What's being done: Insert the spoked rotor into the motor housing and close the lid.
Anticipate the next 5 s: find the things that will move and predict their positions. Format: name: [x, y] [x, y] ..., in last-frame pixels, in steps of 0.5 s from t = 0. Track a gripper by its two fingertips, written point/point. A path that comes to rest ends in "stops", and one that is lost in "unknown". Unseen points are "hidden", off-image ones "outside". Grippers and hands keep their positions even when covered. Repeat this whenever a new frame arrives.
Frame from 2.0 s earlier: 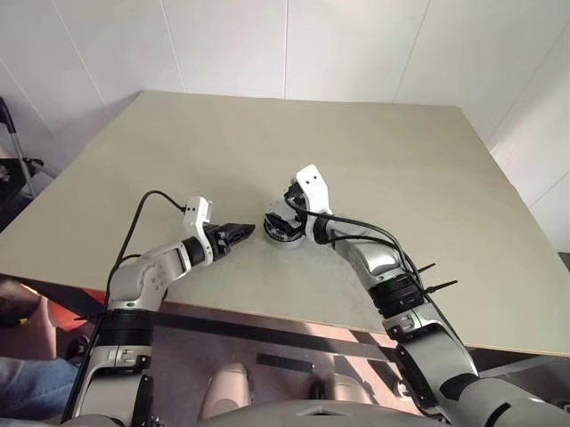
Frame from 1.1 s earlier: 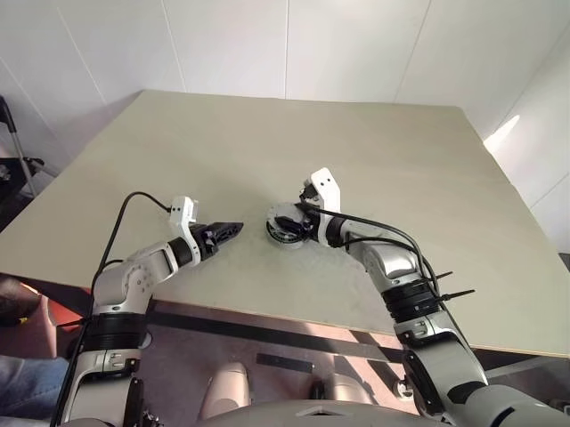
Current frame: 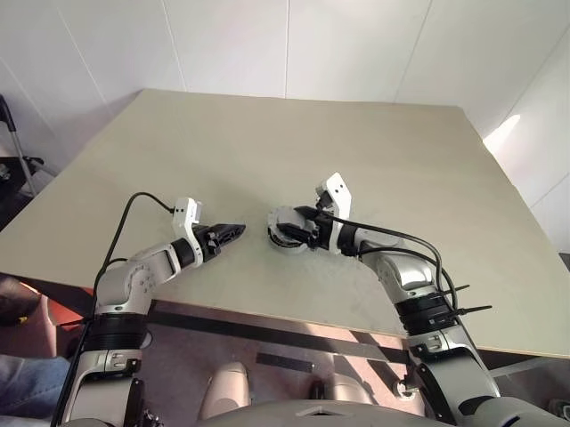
gray round motor lid: [290, 224] [293, 232] [293, 231] [291, 231] [291, 230] [292, 228] [295, 227] [298, 229] stops
round motor housing: [289, 234] [292, 238] [292, 238] [291, 238] [291, 236] [292, 235] [294, 234] [297, 237] stops
right gripper: [276, 225]/[294, 208] [279, 234]/[296, 215] [279, 234]/[296, 214] [278, 235]/[294, 214] [277, 232]/[294, 214] [278, 231]/[295, 212] [280, 229]/[298, 211] [284, 232]/[301, 213] stops

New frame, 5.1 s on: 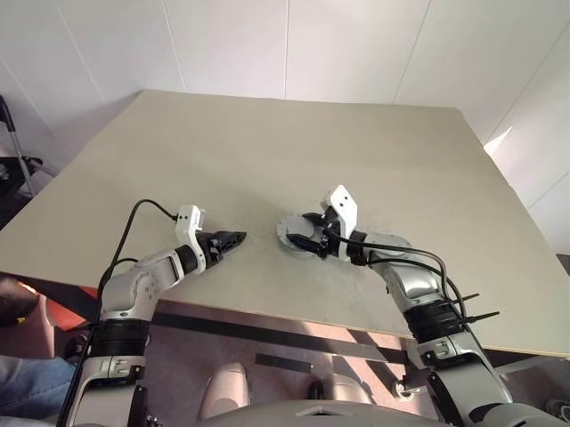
gray round motor lid: [299, 232] [298, 231] [301, 232] [300, 231] [310, 223] stops
round motor housing: [299, 238] [298, 238] [301, 238] [300, 237] [310, 230] stops
right gripper: [286, 235]/[302, 215] [285, 234]/[301, 214] [288, 235]/[303, 214] [286, 234]/[303, 214] [297, 225]/[314, 208] [295, 226]/[314, 208] [293, 229]/[311, 211] [292, 230]/[309, 210] [293, 223]/[311, 206] stops

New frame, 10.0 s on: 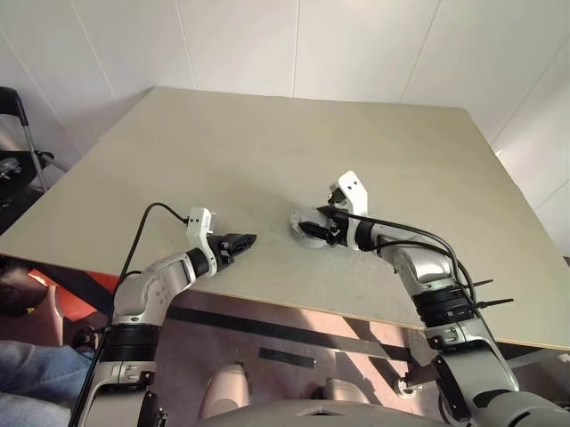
left gripper: [257, 235]/[254, 240] [257, 235]/[254, 240] [257, 235]/[254, 240] [257, 235]/[253, 240] [256, 235]/[253, 240] [256, 235]/[253, 240] [256, 235]/[253, 240] [257, 235]/[253, 240] [258, 235]/[254, 240] [267, 230]/[263, 236] [299, 216]/[295, 222]
right gripper: [297, 223]/[316, 208] [299, 231]/[316, 213] [300, 229]/[317, 211] [300, 226]/[318, 209] [301, 226]/[319, 208] [299, 233]/[316, 214] [301, 230]/[319, 212] [302, 231]/[319, 212] stops

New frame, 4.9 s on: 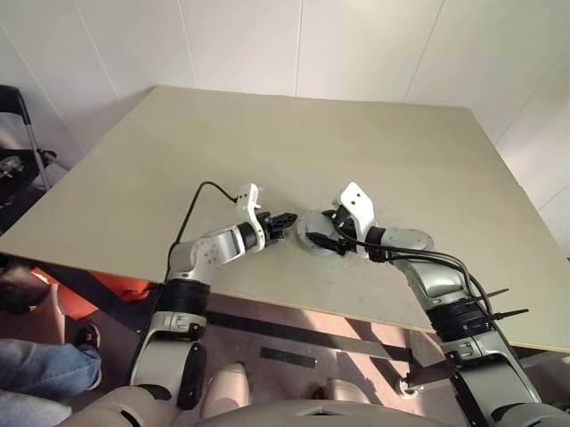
gray round motor lid: [319, 230] [320, 230] [320, 230] [324, 231] [322, 230] [316, 229] [311, 230] [308, 223] [309, 209] [302, 192] [294, 175]
round motor housing: [319, 236] [320, 236] [320, 236] [324, 238] [322, 237] [315, 236] [311, 238] [308, 230] [309, 215] [302, 198] [294, 181]
left gripper: [297, 215]/[294, 222] [304, 220]/[300, 226] [306, 221]/[302, 229] [311, 222]/[306, 232] [309, 222]/[305, 231] [302, 221]/[299, 231] [301, 214]/[297, 228] [294, 211]/[289, 225] [267, 209]/[261, 226] [266, 198]/[261, 216] [264, 186]/[262, 205]
right gripper: [305, 234]/[322, 213] [307, 235]/[326, 212] [311, 232]/[329, 216] [338, 216]/[346, 226] [329, 230]/[342, 245] [318, 219]/[328, 238] [305, 225]/[317, 242] [305, 215]/[313, 234] [305, 197]/[313, 218] [300, 180]/[307, 201] [294, 162]/[301, 183]

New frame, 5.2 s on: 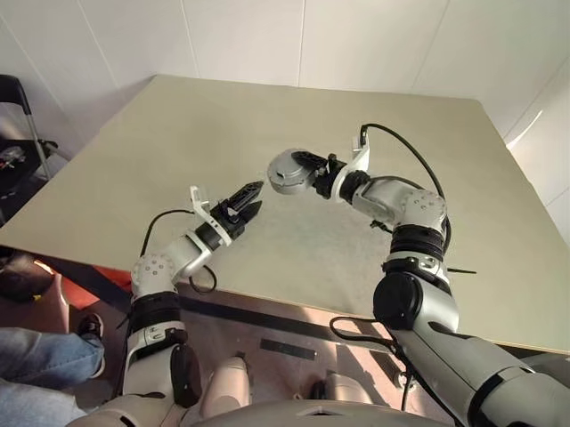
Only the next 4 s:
gray round motor lid: [291, 168] [285, 171] [276, 176] [252, 180] [227, 184] [211, 190] stops
round motor housing: [291, 174] [285, 179] [276, 184] [252, 187] [227, 191] [212, 196] stops
left gripper: [264, 181]/[262, 201] [270, 172]/[268, 193] [270, 166]/[268, 188] [246, 170]/[244, 191] [221, 174]/[221, 193] [202, 176]/[202, 197] [194, 170]/[193, 193] [209, 180]/[195, 189] [216, 182]/[192, 186]
right gripper: [291, 155]/[298, 176] [282, 158]/[290, 180] [280, 162]/[290, 184] [292, 162]/[304, 182] [304, 162]/[318, 181] [302, 168]/[317, 185] [299, 178]/[317, 191] [296, 185]/[322, 183] [296, 189]/[322, 183]

